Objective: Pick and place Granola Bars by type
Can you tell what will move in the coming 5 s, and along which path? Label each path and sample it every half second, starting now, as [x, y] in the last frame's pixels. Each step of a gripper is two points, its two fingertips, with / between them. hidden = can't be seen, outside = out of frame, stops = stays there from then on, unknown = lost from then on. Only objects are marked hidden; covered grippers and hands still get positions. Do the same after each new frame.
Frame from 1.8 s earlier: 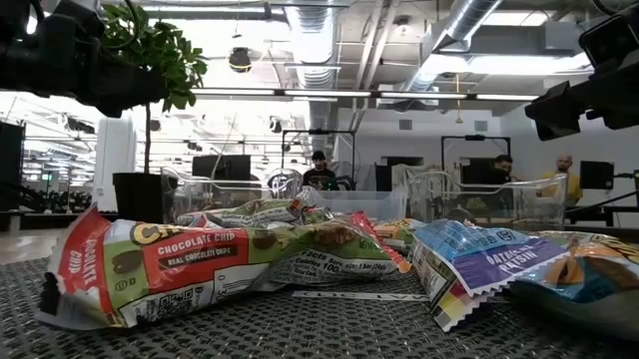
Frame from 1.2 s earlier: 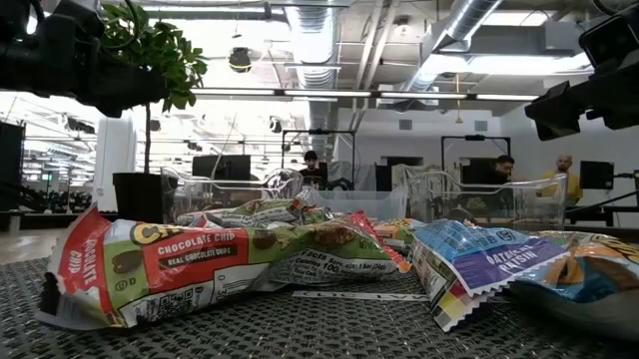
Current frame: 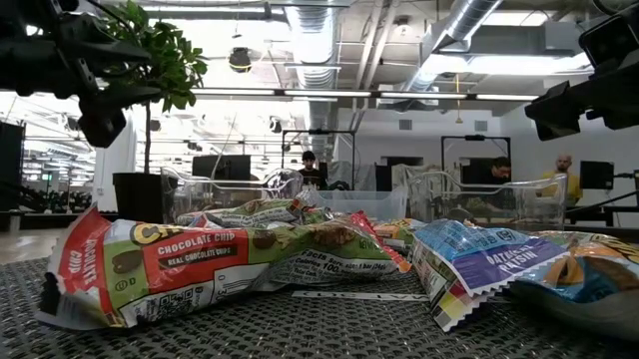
green chocolate chip granola bar: [250, 216] [250, 216] [250, 216] [250, 216] [250, 216] [250, 216] [250, 216] [251, 216] [254, 215] [265, 199] [310, 140]
robot's left gripper: [159, 90]/[149, 59] [159, 101]/[156, 67] [179, 116]/[185, 88] [261, 62]/[267, 39] [278, 63]/[266, 55] [257, 74]/[235, 70] [255, 153]/[232, 158] [252, 213]/[225, 225] [258, 223]/[234, 234] [248, 228]/[246, 228] [307, 160]/[306, 160]

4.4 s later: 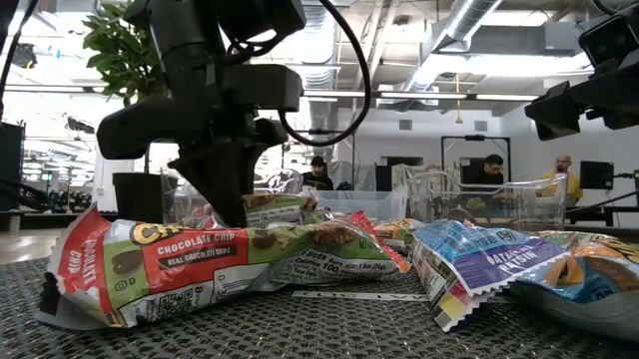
green chocolate chip granola bar: [256, 211] [301, 152] [353, 62] [375, 17] [347, 47] [305, 92] [284, 114] [262, 136] [250, 159] [254, 181] [265, 189]
robot's left gripper: [247, 228]/[244, 230] [291, 182]/[289, 182] [377, 54]/[378, 52] [390, 5]/[392, 4] [360, 46]/[362, 45] [301, 101]/[302, 101] [261, 128]/[262, 129] [262, 139]/[263, 139] [248, 166]/[250, 166] [260, 181]/[261, 181] [273, 192]/[275, 191]

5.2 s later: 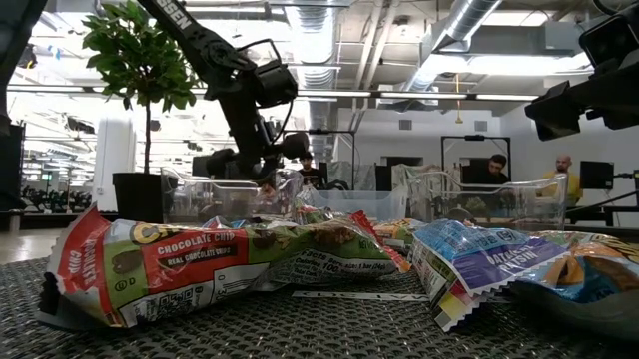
green chocolate chip granola bar: [267, 190] [264, 209] stops
robot's left gripper: [273, 192]/[274, 192] [271, 194]/[279, 192] [272, 191]/[280, 190] [281, 146]/[289, 144] [274, 92]/[281, 88] [293, 85]/[299, 81] [307, 46]/[305, 39] [274, 39]/[273, 20] [236, 92]/[248, 79] [196, 132]/[212, 123] [206, 180]/[223, 173]

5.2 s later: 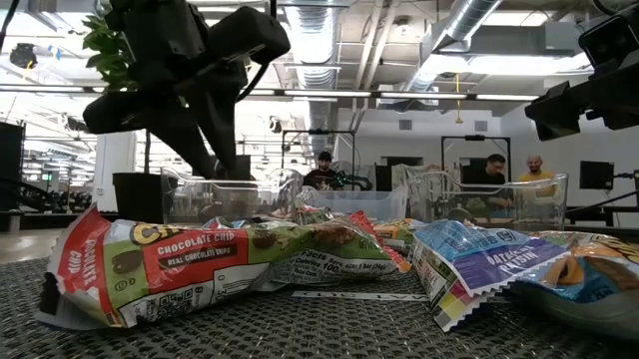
blue and red granola bar: [228, 227] [228, 227] [228, 227] [240, 230] [242, 233] [235, 226] [260, 177] [303, 105] [346, 33] [317, 109] [291, 138]
green and red granola bar: [313, 216] [313, 216] [313, 216] [322, 216] [329, 216] stops
green chocolate chip granola bar: [175, 269] [175, 269] [175, 269] [229, 272] [265, 273] [283, 274] [295, 275] stops
blue oatmeal raisin granola bar: [477, 265] [477, 265] [477, 265] [520, 267] [548, 268] [560, 269] [567, 269] stops
gray woven placemat: [319, 299] [319, 299] [319, 299] [334, 300] [344, 301] [349, 302] stops
robot's left gripper: [215, 178]/[231, 171] [202, 185]/[248, 166] [192, 235]/[242, 223] [211, 258]/[265, 241] [216, 262]/[260, 250] [231, 257]/[242, 254] [274, 166]/[282, 160] [341, 22]/[346, 12] [344, 44]/[348, 36] [316, 113]/[321, 110] [291, 131]/[295, 130]

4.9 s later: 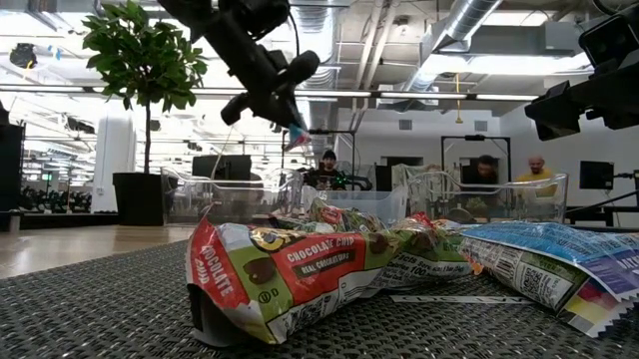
blue and red granola bar: [297, 137] [271, 146] [260, 161] [259, 178] [257, 191] [257, 216] stops
robot's left gripper: [297, 130]/[301, 128] [272, 134]/[275, 134] [261, 152]/[265, 152] [263, 175]/[267, 176] [260, 182]/[265, 182] [259, 182]/[270, 182] [286, 157]/[296, 156] [336, 114]/[339, 108] [344, 78]/[340, 63] [337, 68]/[346, 41] [297, 103]/[318, 86]

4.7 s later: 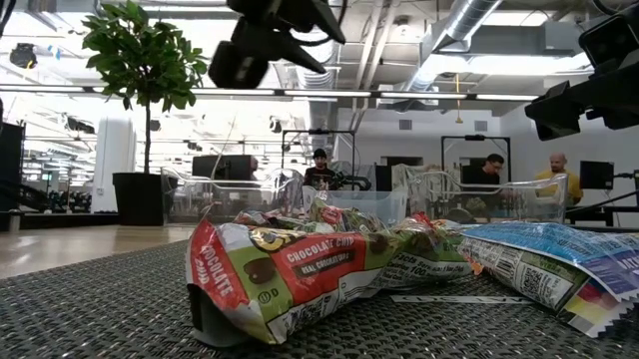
green and red granola bar: [333, 216] [333, 216] [333, 216] [331, 215] [328, 214] [332, 203] [365, 153] [398, 103] [394, 77] [334, 86] [299, 92]
robot's left gripper: [327, 70]/[344, 44] [298, 133]/[319, 120] [311, 206]/[333, 196] [303, 207]/[340, 192] [302, 222]/[339, 208] [316, 236]/[346, 225] [336, 225]/[342, 222] [398, 145]/[404, 141] [417, 81]/[422, 78] [355, 117]/[359, 115] [268, 96]/[271, 97]

